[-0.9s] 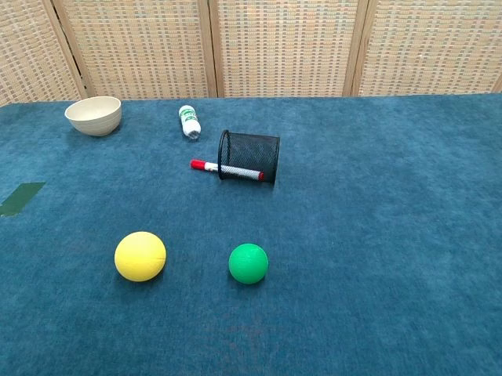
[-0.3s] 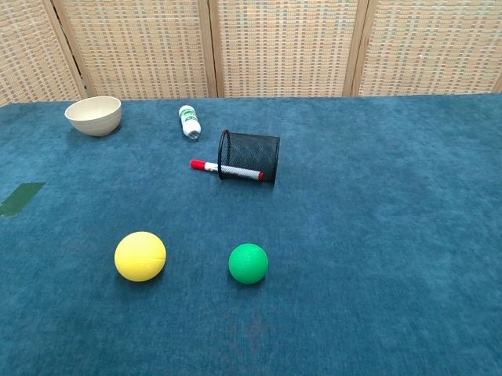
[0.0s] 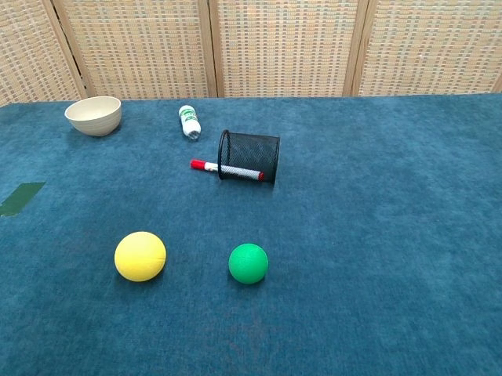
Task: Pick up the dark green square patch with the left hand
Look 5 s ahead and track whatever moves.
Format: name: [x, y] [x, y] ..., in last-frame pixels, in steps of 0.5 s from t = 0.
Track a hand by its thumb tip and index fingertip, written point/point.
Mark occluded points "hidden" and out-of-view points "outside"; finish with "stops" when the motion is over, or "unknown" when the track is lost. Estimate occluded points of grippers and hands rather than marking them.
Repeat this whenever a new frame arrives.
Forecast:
black robot hand: outside outside [0, 219]/[0, 188] [0, 219]/[2, 188] [0, 219]/[6, 188] [3, 217]/[10, 189] [5, 203]/[14, 182] [1, 187]/[11, 167] [0, 208]/[4, 192] [0, 214]/[3, 202] [1, 215]/[4, 209]

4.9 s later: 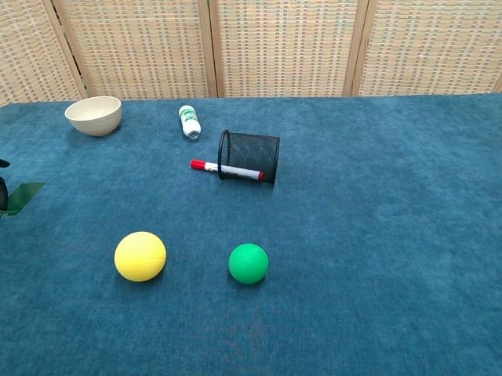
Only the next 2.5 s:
dark green square patch: [20, 199] [20, 199] [20, 198] [20, 195] [22, 152] [43, 160]
black robot hand: [1, 215]/[4, 208] [2, 214]/[4, 209] [2, 213]/[4, 209] [2, 204]/[3, 200] [10, 136]/[11, 132] outside

